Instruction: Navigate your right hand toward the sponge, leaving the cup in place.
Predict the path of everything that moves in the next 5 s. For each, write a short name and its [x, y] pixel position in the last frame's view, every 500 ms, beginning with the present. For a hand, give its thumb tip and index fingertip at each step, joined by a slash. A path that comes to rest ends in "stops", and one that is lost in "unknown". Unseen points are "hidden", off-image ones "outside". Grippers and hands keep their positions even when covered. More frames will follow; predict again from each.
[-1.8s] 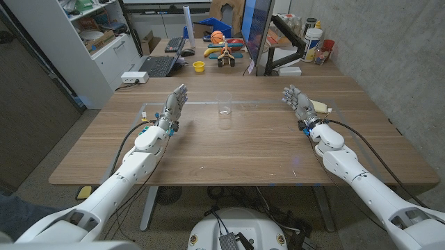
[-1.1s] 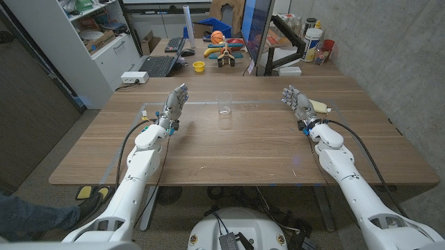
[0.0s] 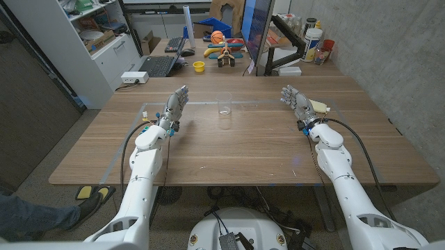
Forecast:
right robot hand: [291, 91]/[289, 85] [291, 90]/[289, 84] [291, 88]/[289, 83] [291, 87]/[290, 82] [292, 86]/[291, 81] [292, 85]/[292, 80] [292, 84]/[293, 79] [292, 82]/[293, 78] stops

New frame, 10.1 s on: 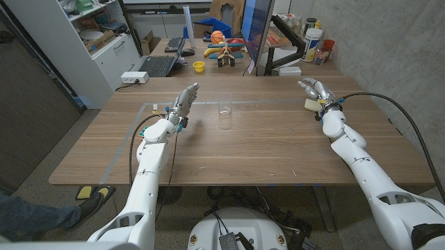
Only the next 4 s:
right robot hand: [298, 82]/[304, 78] [298, 84]/[304, 80] [299, 86]/[305, 82] [299, 87]/[306, 83] [300, 88]/[306, 85] [301, 90]/[307, 86] [301, 91]/[307, 87] [302, 93]/[307, 89] [302, 95]/[307, 90]

